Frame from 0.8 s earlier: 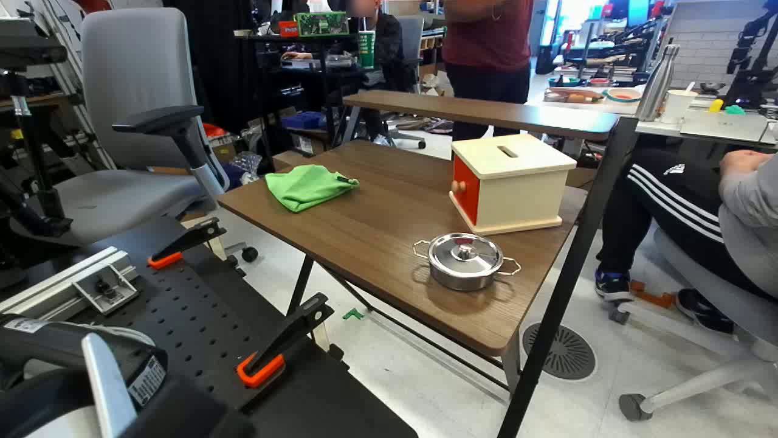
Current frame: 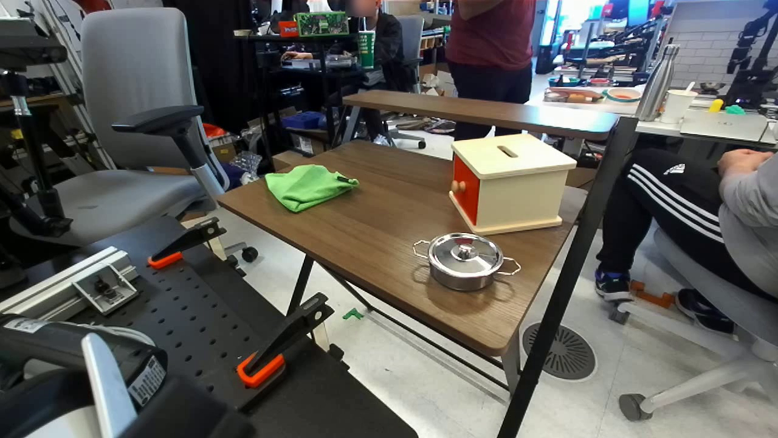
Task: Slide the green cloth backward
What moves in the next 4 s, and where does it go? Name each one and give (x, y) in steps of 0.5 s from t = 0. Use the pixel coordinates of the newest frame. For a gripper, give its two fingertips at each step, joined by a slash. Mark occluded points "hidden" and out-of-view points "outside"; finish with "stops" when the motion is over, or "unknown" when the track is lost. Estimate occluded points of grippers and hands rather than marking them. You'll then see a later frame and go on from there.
green cloth: (309, 186) (309, 186) (309, 186) (319, 185) (331, 185) (343, 183) (357, 178) (371, 173) (379, 170)
black robot gripper: outside outside (253, 153)/(276, 165) (271, 162)/(294, 174) (293, 172)/(314, 185) (313, 181)/(334, 194) (328, 175)/(349, 188) (343, 170)/(363, 182) (351, 167)/(372, 179)

